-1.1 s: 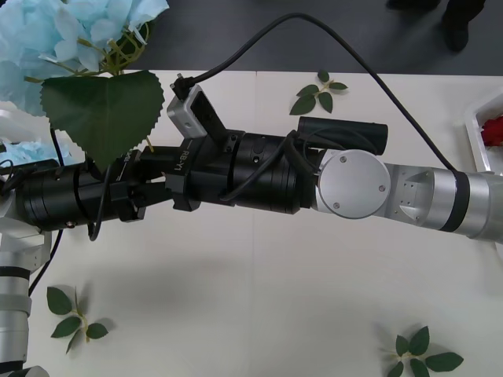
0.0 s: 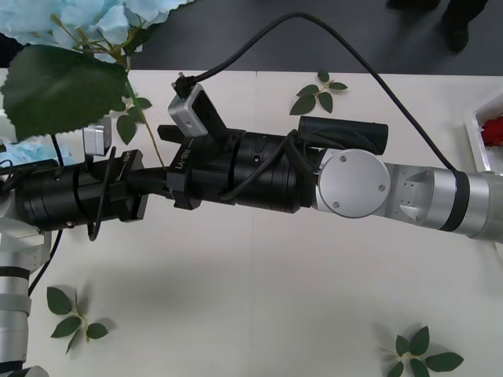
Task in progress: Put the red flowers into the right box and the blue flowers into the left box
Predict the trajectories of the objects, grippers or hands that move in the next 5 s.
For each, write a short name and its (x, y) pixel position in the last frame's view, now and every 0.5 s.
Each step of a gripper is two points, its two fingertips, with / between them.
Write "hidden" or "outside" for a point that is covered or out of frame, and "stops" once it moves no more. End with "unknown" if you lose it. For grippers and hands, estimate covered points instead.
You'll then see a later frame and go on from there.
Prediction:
blue hydrangea flower: (80, 53) hidden hidden hidden hidden hidden hidden hidden (9, 148) stops
robot's left gripper: (181, 174)/(181, 174) (128, 170)/(128, 170) (32, 179)/(32, 179) outside outside outside outside outside outside outside outside/(1, 177)
robot's right gripper: (129, 174)/(155, 133) (128, 181)/(158, 132) (174, 153)/(191, 102) (289, 163)/(278, 109) (360, 188)/(332, 131) (356, 209)/(341, 154) (358, 218)/(350, 164) (356, 214)/(349, 160) stops

